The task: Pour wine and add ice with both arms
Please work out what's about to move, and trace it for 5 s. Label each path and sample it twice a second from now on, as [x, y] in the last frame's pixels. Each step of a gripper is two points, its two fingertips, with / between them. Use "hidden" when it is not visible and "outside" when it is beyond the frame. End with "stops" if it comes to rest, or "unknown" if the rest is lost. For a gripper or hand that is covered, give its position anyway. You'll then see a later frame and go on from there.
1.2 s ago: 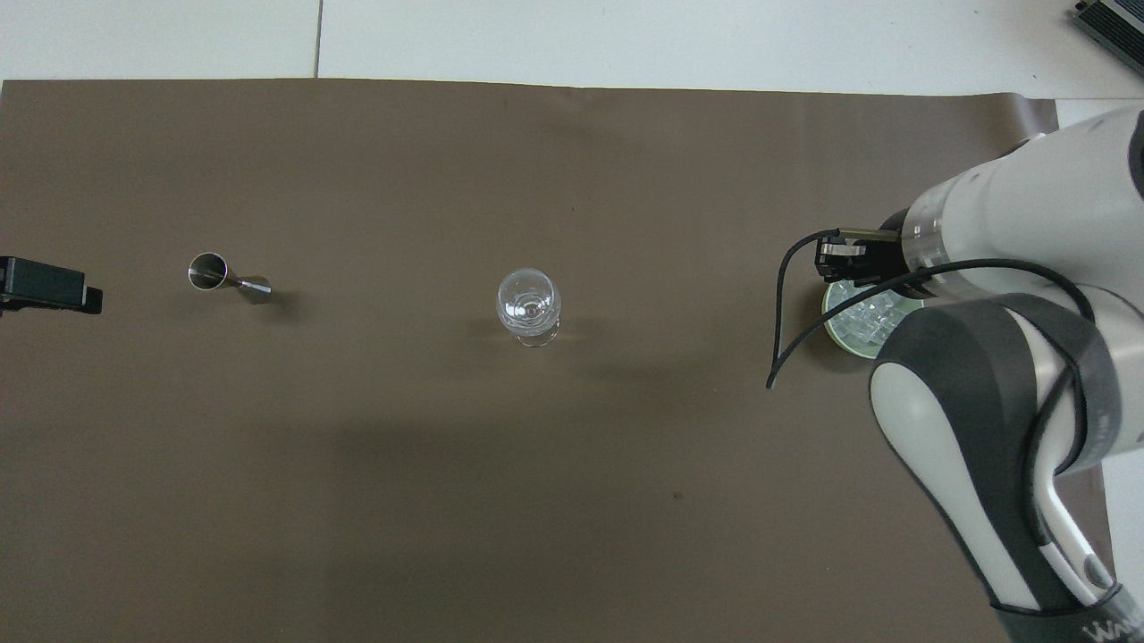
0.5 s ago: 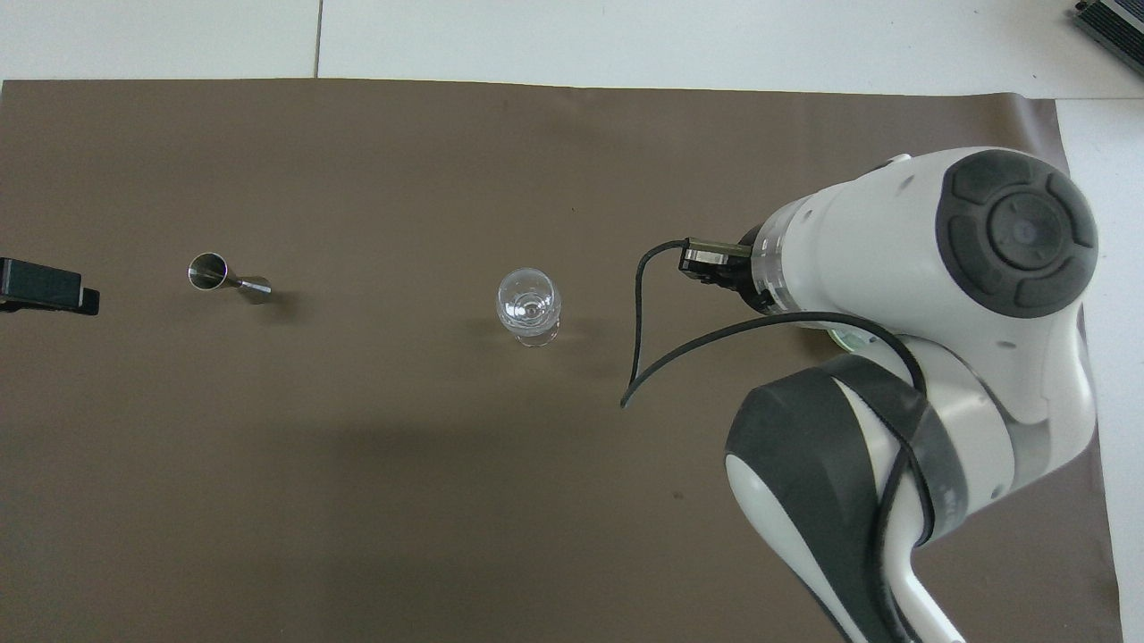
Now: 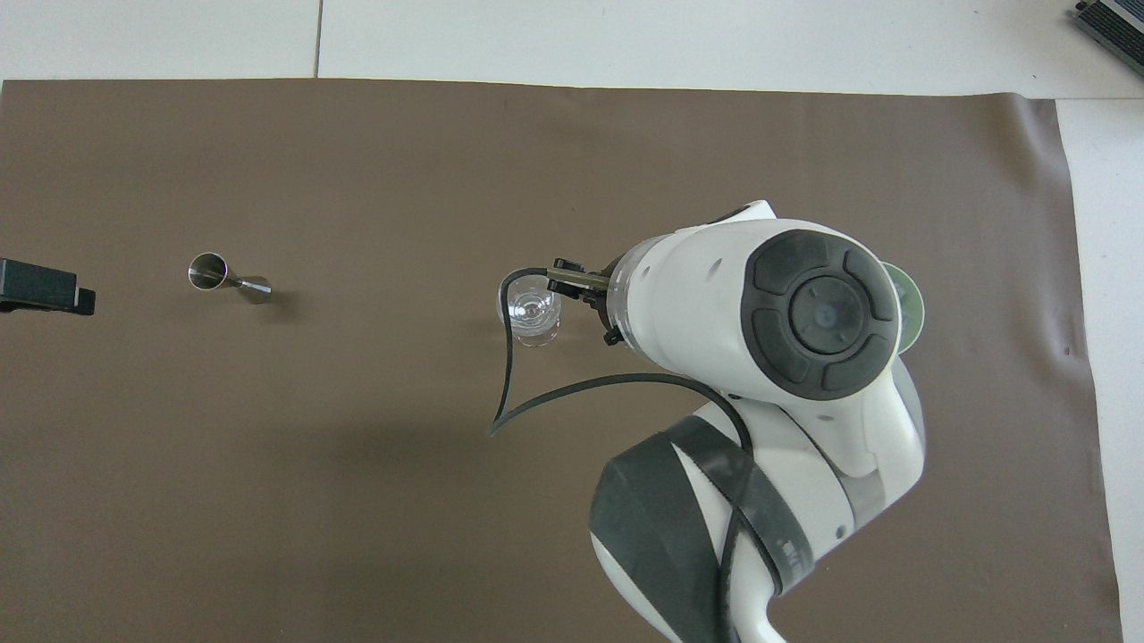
robot's right gripper: [613, 295]/[590, 288] [563, 287]/[540, 281] [547, 286]/[525, 280] [534, 289]/[512, 284] [536, 294]/[515, 289] [545, 296]/[507, 287] [549, 296]/[499, 281] [632, 253]/[555, 228] [723, 219]/[645, 188] [836, 233]/[749, 202] [935, 256]/[845, 227]

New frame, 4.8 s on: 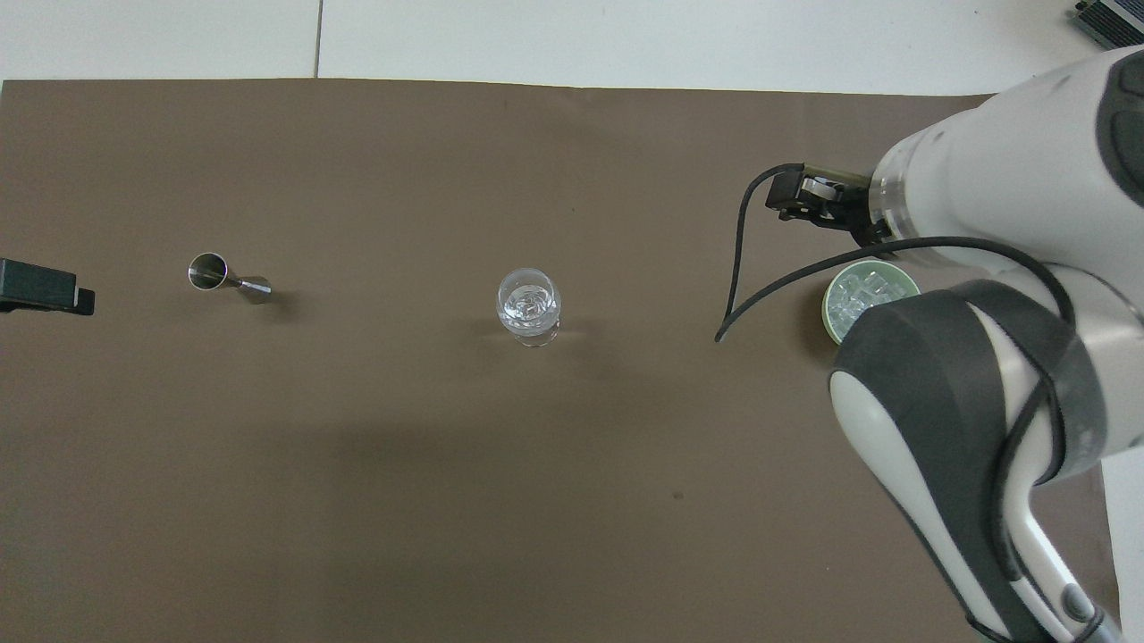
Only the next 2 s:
robot's right gripper: [886, 240]/[797, 210] [992, 267]/[902, 242] [1066, 288]/[978, 270] [1111, 302]/[1015, 283] [1116, 301]/[1019, 282]

